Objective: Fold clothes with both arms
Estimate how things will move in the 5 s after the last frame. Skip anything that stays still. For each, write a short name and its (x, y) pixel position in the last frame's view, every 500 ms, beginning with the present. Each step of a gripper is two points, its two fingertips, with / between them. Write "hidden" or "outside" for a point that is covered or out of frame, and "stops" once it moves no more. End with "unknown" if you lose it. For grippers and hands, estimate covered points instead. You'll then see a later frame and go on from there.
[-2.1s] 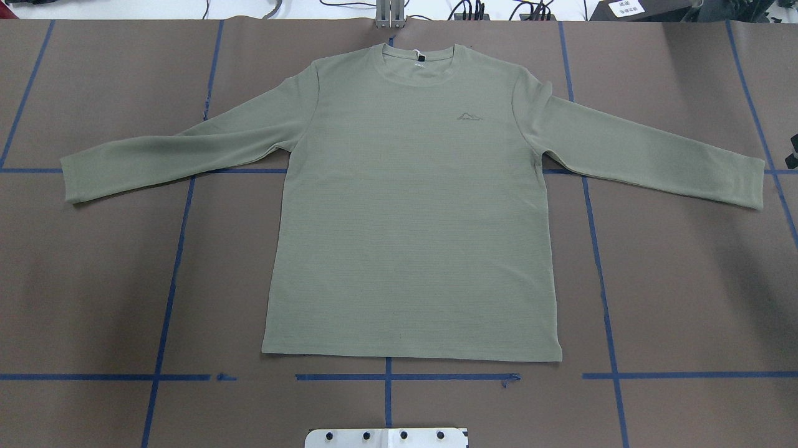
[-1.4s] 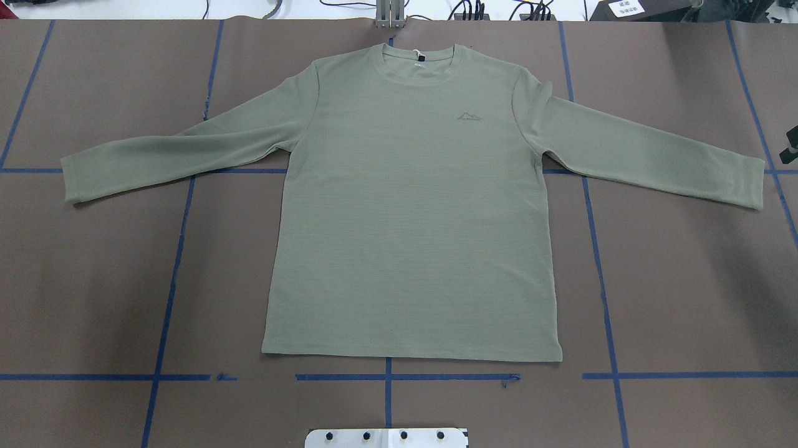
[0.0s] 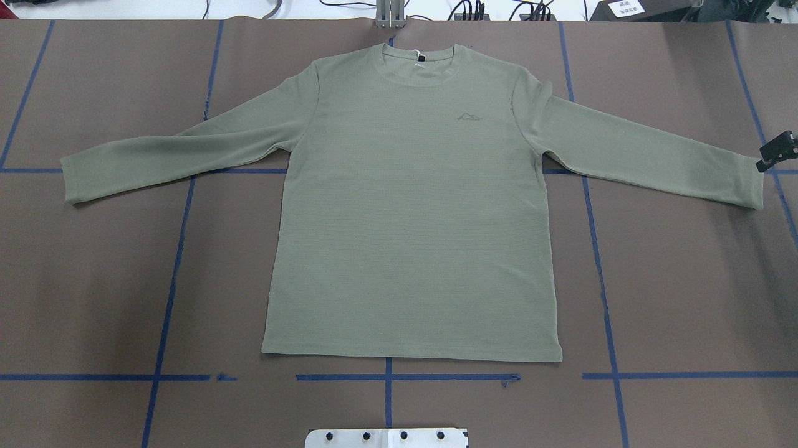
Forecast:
green long-sleeve shirt: (414, 198) (414, 198) (414, 198) (414, 198) (414, 198) (414, 198) (414, 198) (414, 198) (404, 198) (391, 199) (388, 200)
robot's right gripper: (759, 169)/outside (746, 153)/(787, 157) (753, 148)/(793, 154) (742, 152)/(781, 161) (742, 160)/(776, 168) (746, 163)/(765, 168) (751, 163)/(754, 163) (728, 154)/(730, 155) (626, 138)/(628, 139) (479, 97)/(481, 98) (348, 89)/(350, 90)

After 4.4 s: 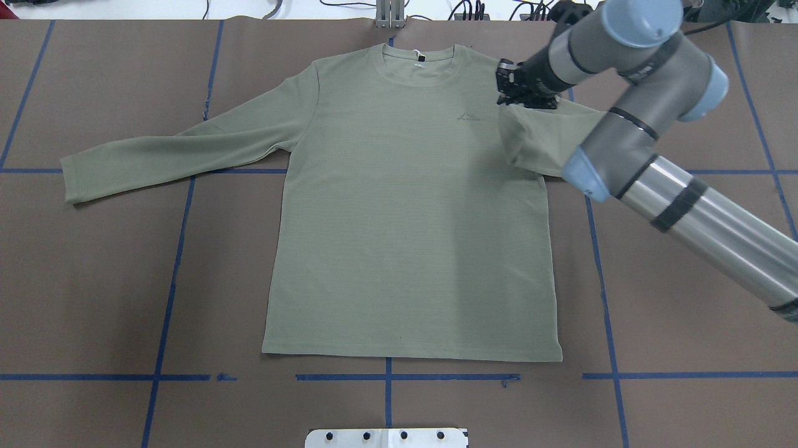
robot's left gripper: outside outside outside outside outside outside/(7, 163) (15, 149)/(52, 152) (42, 157)/(73, 158) (53, 163)/(83, 165) (60, 168)/(84, 170) (79, 163)/(80, 163)
robot's right gripper: (498, 102)/(500, 103) (356, 87)/(358, 88) (313, 97)/(315, 98) (305, 98)/(311, 101) (278, 81)/(318, 105) (354, 85)/(394, 113) (453, 110)/(494, 135) (488, 127)/(529, 150) stops

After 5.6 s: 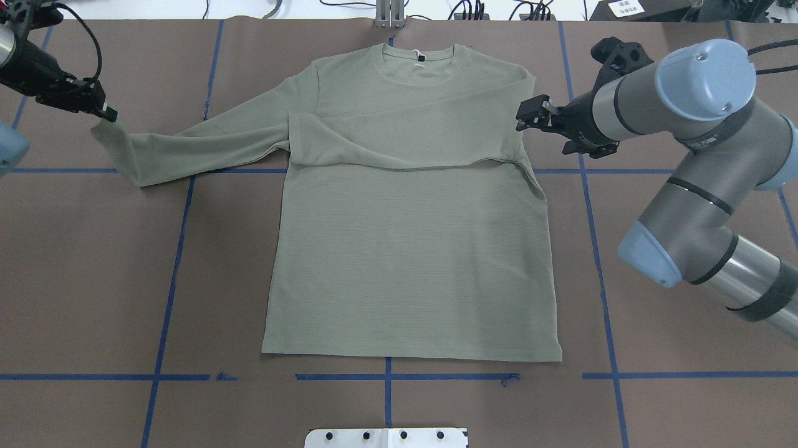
green long-sleeve shirt: (390, 202) (402, 205) (413, 209) stops
robot's left gripper: (118, 121)/(119, 121) (292, 115)/(293, 114) (458, 91)/(459, 90) (512, 110)/(513, 109) (526, 127)/(537, 122) (533, 133)/(575, 111) (464, 137)/(502, 117) (371, 132)/(407, 119) (323, 146)/(357, 135) (318, 149)/(352, 139) (318, 149)/(351, 139)
robot's right gripper: (521, 126)/(563, 148) (601, 123)/(645, 140) (649, 127)/(695, 140) (654, 127)/(700, 140) (654, 126)/(700, 140) (648, 127)/(694, 140) (583, 170)/(627, 189) (516, 250)/(557, 274) (501, 316)/(541, 341) (532, 335)/(569, 361) (541, 343)/(572, 367)

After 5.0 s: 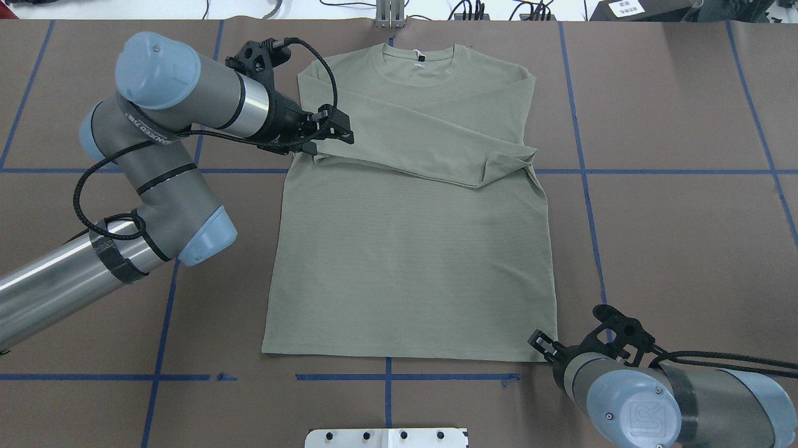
robot's left gripper: (318, 149)/(351, 139) (317, 149)/(351, 139) (317, 149)/(351, 139) (317, 149)/(351, 138) (318, 150)/(351, 137) (301, 218)/(335, 201) (255, 319)/(290, 304) (247, 347)/(279, 333) (253, 349)/(282, 336) (261, 349)/(287, 338) (262, 348)/(284, 339)
robot's right gripper: (541, 343)/(572, 367) (545, 346)/(566, 363) (545, 347)/(567, 364) (547, 350)/(565, 363) (552, 354)/(553, 355) stops

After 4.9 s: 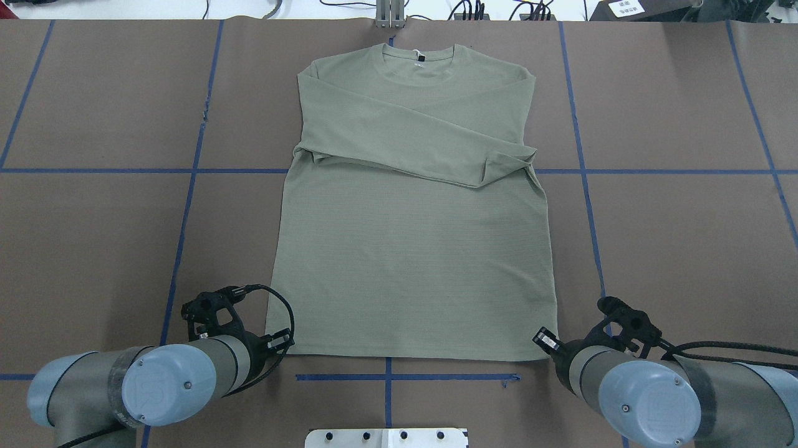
green long-sleeve shirt: (414, 209) (414, 209) (414, 217) (407, 243) (408, 236) (408, 196) (404, 170) (404, 163) stops
robot's left gripper: (260, 349)/(285, 339) (274, 344)/(275, 344) (274, 382)/(276, 382) (279, 429)/(280, 428) (280, 351)/(281, 350) (288, 213)/(289, 213) (273, 138)/(274, 138) (264, 121)/(265, 121) (268, 117)/(269, 117) (269, 117)/(271, 116) (257, 107)/(275, 100)
robot's right gripper: (553, 351)/(554, 351) (552, 351)/(553, 351) (548, 355)/(549, 355) (561, 378)/(562, 379) (560, 332)/(561, 333) (529, 207)/(529, 207) (526, 121)/(527, 121) (517, 96)/(518, 96) (509, 88)/(510, 88) (510, 91)/(511, 91) (496, 74)/(522, 86)

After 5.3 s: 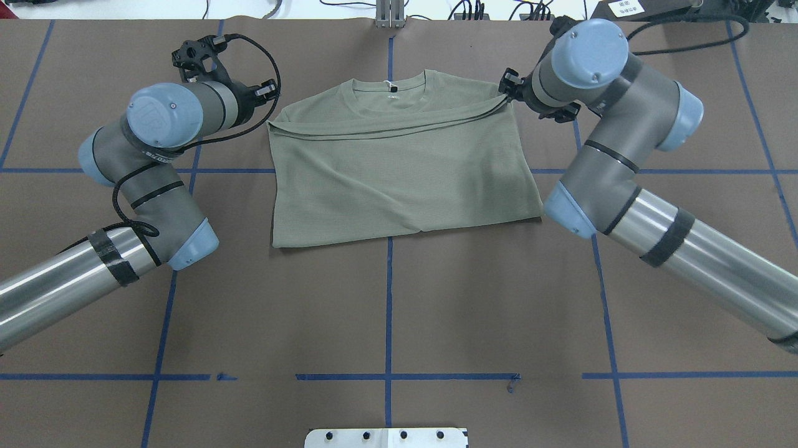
green long-sleeve shirt: (404, 162) (404, 162) (404, 162) (404, 162) (404, 162) (414, 173) (447, 214) (472, 263) (485, 287) stops
robot's left gripper: (257, 101)/(275, 93) (258, 99)/(277, 91) (259, 101)/(278, 93) (259, 102)/(278, 94) (259, 102)/(277, 94) (268, 99)/(286, 92) (283, 125)/(304, 116) (307, 160)/(334, 143) (310, 217)/(337, 197) (301, 255)/(327, 238) (306, 272)/(332, 258)
robot's right gripper: (511, 102)/(540, 118) (526, 171)/(554, 194) (527, 198)/(556, 219) (528, 201)/(554, 219) (539, 209)/(540, 211) (549, 226)/(551, 227) (568, 333)/(569, 334) (574, 436)/(575, 437) (561, 383)/(590, 406) (563, 277)/(602, 314) (556, 259)/(594, 295)

